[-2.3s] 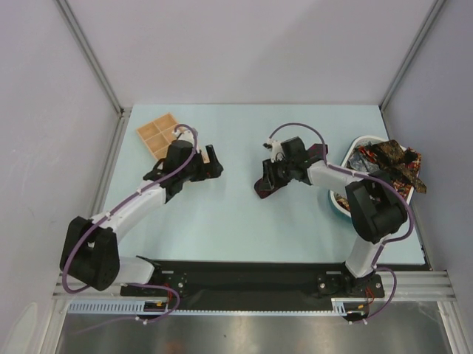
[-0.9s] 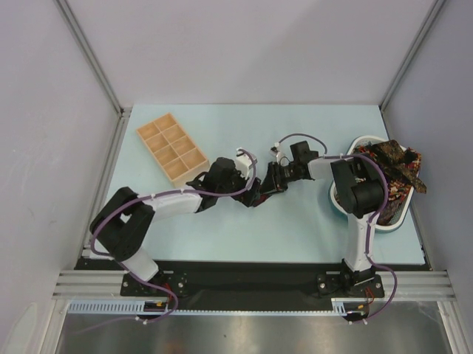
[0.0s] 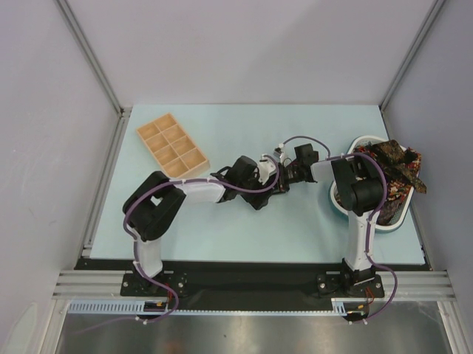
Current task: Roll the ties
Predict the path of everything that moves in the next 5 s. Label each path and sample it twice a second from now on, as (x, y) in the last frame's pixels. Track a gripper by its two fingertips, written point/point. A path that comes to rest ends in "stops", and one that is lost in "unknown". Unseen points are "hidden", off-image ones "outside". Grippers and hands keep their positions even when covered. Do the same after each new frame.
robot's left gripper: (254, 190)/(267, 204) (258, 192)/(265, 200) (258, 192)/(264, 199) (255, 189)/(266, 201) (260, 191)/(266, 198) (260, 191)/(266, 198) (260, 191)/(266, 198) (260, 191)/(265, 197) (259, 191)/(265, 197) (258, 193)/(264, 199) (253, 200)/(260, 205)
robot's right gripper: (260, 193)/(262, 194) (260, 192)/(264, 194) (264, 191)/(268, 192) (264, 191)/(266, 192) (264, 191)/(265, 192) (266, 189)/(271, 190) (283, 177)/(301, 178) (298, 174)/(317, 177) (279, 191)/(296, 186) (264, 220)/(280, 208) (244, 237)/(255, 220)

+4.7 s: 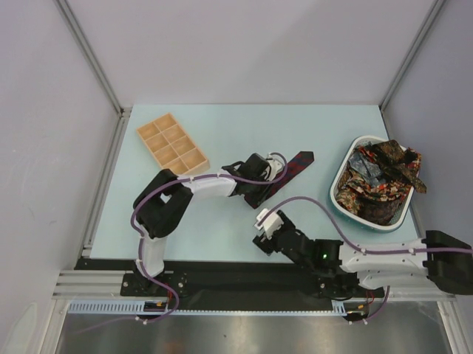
dark red patterned tie: (282, 178) (276, 184) (273, 186) (273, 186) (273, 186) (273, 186) (273, 186) (275, 186) (274, 187) (267, 193) (266, 193)
robot's left gripper: (256, 195)/(263, 201) (251, 203)/(258, 208) (249, 205)/(256, 211) (248, 205)/(255, 210) (248, 205)/(255, 210) (245, 197)/(257, 206) (212, 164)/(234, 167) (191, 170)/(213, 165) (198, 176)/(222, 175) (214, 176)/(236, 183) (233, 185)/(251, 198)
robot's right gripper: (257, 235)/(271, 219) (234, 230)/(243, 215) (237, 217)/(243, 205) (245, 213)/(249, 202) (248, 208)/(250, 203) (250, 207)/(253, 202) (250, 207)/(253, 201) (249, 206)/(255, 200) (247, 202)/(252, 199) (244, 203)/(247, 203) (246, 202)/(249, 202)

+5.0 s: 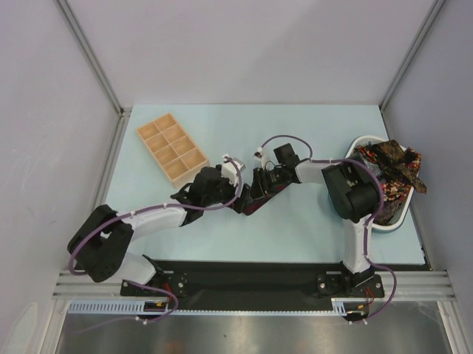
robot's left gripper: (234, 186)/(252, 200) (244, 191)/(261, 206) (248, 195)/(262, 210) (252, 200)/(258, 208) (253, 201)/(259, 208) (247, 194)/(262, 208) (252, 197)/(260, 206) stops
robot's right gripper: (246, 202)/(249, 202) (248, 201)/(251, 202) (249, 202)/(252, 202) (250, 201)/(255, 201) (256, 199)/(260, 200) (254, 200)/(258, 200) (253, 199)/(257, 199) (260, 196)/(265, 197) (280, 182)/(289, 182) (283, 201)/(295, 197) (261, 243)/(272, 230)

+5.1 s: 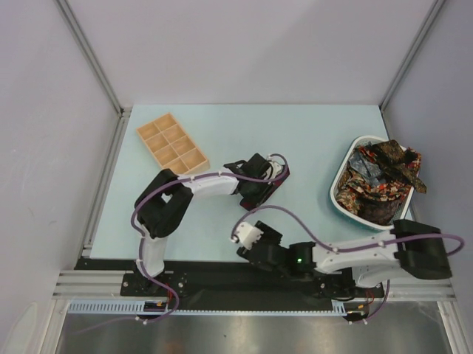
dark red patterned tie: (266, 189) (265, 190) (264, 191) (263, 191) (263, 191) (263, 191) (263, 191) hidden (261, 197) stops
robot's left gripper: (252, 198)/(259, 204) (252, 198)/(259, 204) (252, 200)/(259, 205) (251, 202)/(258, 208) (251, 202)/(258, 208) (239, 183)/(257, 195) (198, 163)/(220, 160) (194, 169)/(215, 162) (197, 176)/(216, 169) (219, 176)/(240, 181) (237, 181)/(256, 195)
robot's right gripper: (251, 244)/(262, 229) (237, 224)/(244, 209) (245, 213)/(250, 199) (250, 208)/(253, 197) (251, 206)/(253, 199) (251, 206)/(254, 199) (251, 207)/(255, 200) (250, 205)/(257, 198) (248, 203)/(253, 200) (248, 202)/(252, 202) (251, 201)/(254, 202)

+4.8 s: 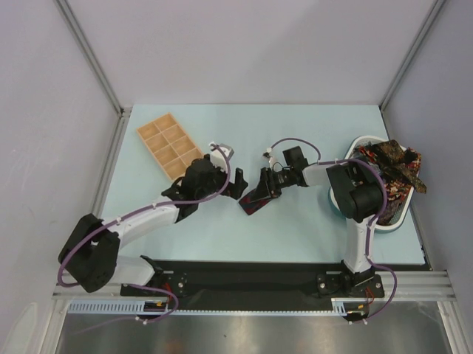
robot's left gripper: (226, 174)/(247, 184) (244, 190)/(261, 206) (254, 195)/(268, 211) (254, 198)/(262, 208) (257, 200)/(264, 209) (256, 200)/(263, 208) (248, 195)/(260, 207) (251, 199)/(258, 205) stops
robot's right gripper: (251, 201)/(254, 202) (251, 201)/(254, 202) (251, 201)/(254, 202) (252, 201)/(255, 202) (256, 201)/(260, 203) (256, 198)/(260, 200) (254, 199)/(257, 200) (255, 196)/(259, 197) (268, 192)/(273, 194) (274, 186)/(280, 184) (264, 218)/(273, 211)

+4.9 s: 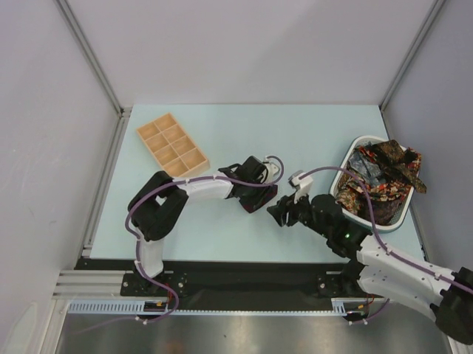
robot's left gripper: (251, 198)/(258, 204) (249, 200)/(256, 205) (247, 203)/(255, 209) (244, 207)/(251, 213) (242, 209)/(250, 215) (243, 209)/(250, 215) (242, 205)/(253, 214) (248, 200)/(260, 210) (249, 204)/(256, 210) (250, 204)/(256, 210) (245, 180)/(261, 193)
robot's right gripper: (267, 209)/(276, 203) (246, 235)/(256, 222) (234, 226)/(240, 213) (240, 215)/(244, 202) (244, 213)/(246, 203) stops

